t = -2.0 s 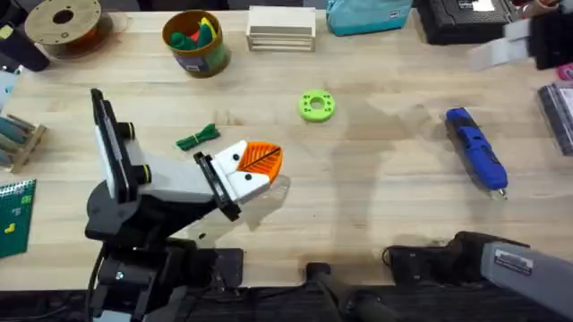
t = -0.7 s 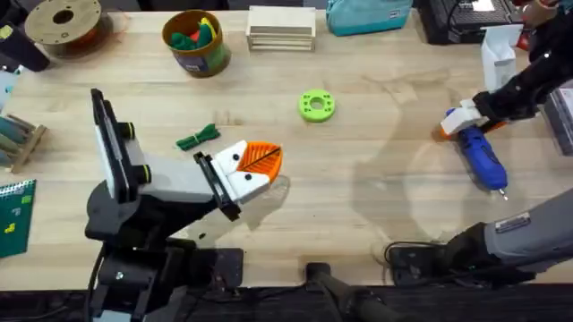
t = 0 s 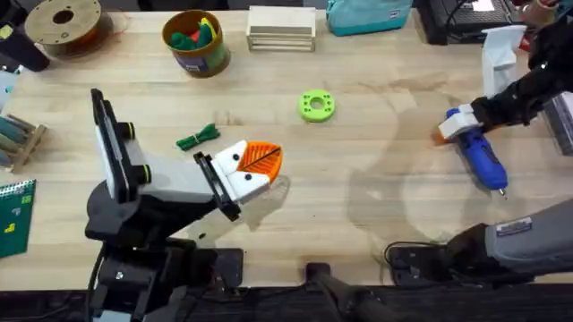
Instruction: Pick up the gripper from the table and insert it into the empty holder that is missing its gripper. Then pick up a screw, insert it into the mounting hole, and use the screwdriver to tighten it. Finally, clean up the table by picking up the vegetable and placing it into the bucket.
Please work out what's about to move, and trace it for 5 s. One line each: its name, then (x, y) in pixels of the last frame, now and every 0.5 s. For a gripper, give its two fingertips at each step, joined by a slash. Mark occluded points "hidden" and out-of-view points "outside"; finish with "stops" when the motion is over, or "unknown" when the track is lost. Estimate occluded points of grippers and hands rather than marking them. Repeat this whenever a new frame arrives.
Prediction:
blue electric screwdriver: (476, 150) (476, 150) (476, 148) (486, 121) (495, 93) (466, 70) (380, 52) (294, 34) (262, 43) (244, 59) (243, 63)
right gripper: (435, 140)/(480, 132) (444, 138)/(471, 133) (450, 133)/(469, 129) (463, 103)/(481, 98) (477, 73)/(493, 67) (450, 47)/(466, 41) (365, 27)/(379, 22) (280, 6)/(293, 4) (244, 23)/(258, 11) (220, 50)/(235, 24) (218, 52)/(235, 26)

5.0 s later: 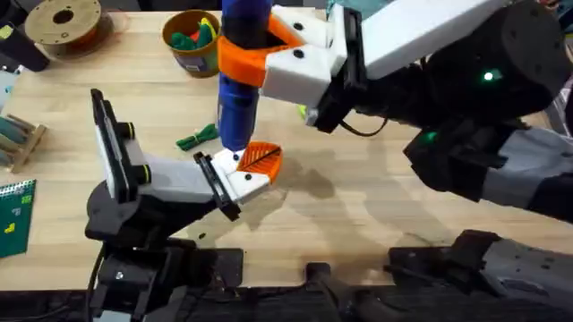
blue electric screwdriver: (243, 63) (242, 66) (242, 66) (241, 66) (240, 68) (240, 69) (243, 56) (247, 39) (239, 54) (234, 62) (234, 57)
right gripper: (218, 52)/(235, 26) (218, 55)/(234, 30) (218, 55)/(234, 30) (218, 55)/(233, 31) (217, 57)/(232, 32) (217, 57)/(232, 33) (221, 38)/(236, 20) (227, 14)/(242, 3) (215, 35)/(230, 14) (209, 48)/(224, 25) (210, 39)/(225, 16)

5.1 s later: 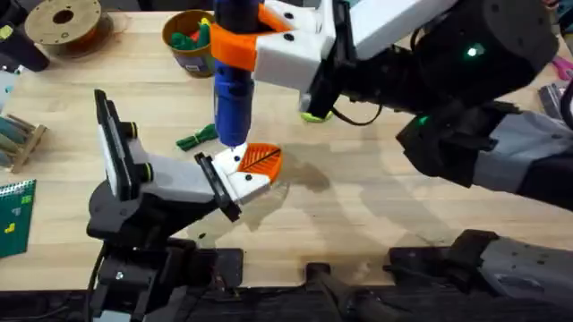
blue electric screwdriver: (235, 55) (236, 58) (236, 63) (236, 67) (236, 62) (251, 47) (310, 36) (384, 43) hidden hidden (385, 78)
left gripper: (280, 148)/(282, 151) (280, 148)/(282, 151) (280, 148)/(282, 151) (280, 148)/(282, 151) (280, 148)/(282, 151) (280, 148)/(282, 151) (280, 148)/(282, 151) (280, 148)/(282, 151) (280, 148)/(282, 151) (280, 148)/(282, 151) (272, 137)/(291, 163)
right gripper: (210, 37)/(226, 13) (212, 42)/(227, 18) (213, 46)/(227, 24) (213, 49)/(227, 29) (213, 45)/(227, 24) (230, 31)/(244, 11) (294, 29)/(304, 13) (369, 62)/(375, 43) (367, 91)/(370, 65) (363, 104)/(370, 61) (360, 87)/(377, 46)

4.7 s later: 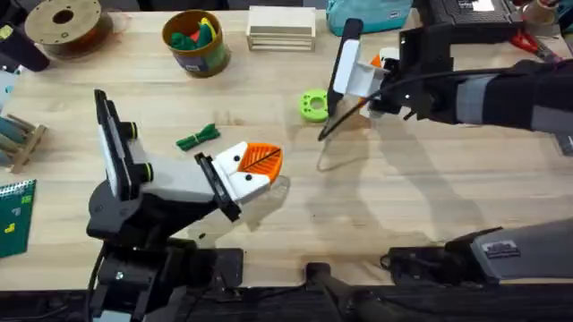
green toy vegetable bundle: (198, 137) (198, 137) (198, 137) (198, 137) (198, 137) (199, 138) (196, 112) (189, 56) (188, 33) (189, 37) (189, 39)
left gripper: (280, 148)/(282, 151) (266, 130)/(297, 172) (215, 101)/(262, 117) (196, 101)/(239, 129) (182, 110)/(217, 142) (190, 125)/(212, 145) (191, 106)/(203, 118) (185, 50)/(196, 58) (182, 27)/(195, 35) (177, 24)/(199, 37) (176, 24)/(202, 39)
right gripper: (360, 105)/(372, 63) (361, 75)/(381, 35) (349, 65)/(379, 30) (348, 65)/(378, 30) (347, 65)/(377, 30) (347, 65)/(377, 30) (347, 65)/(377, 30) (347, 65)/(377, 30) (346, 65)/(376, 30) (341, 67)/(370, 33) (339, 68)/(369, 33)

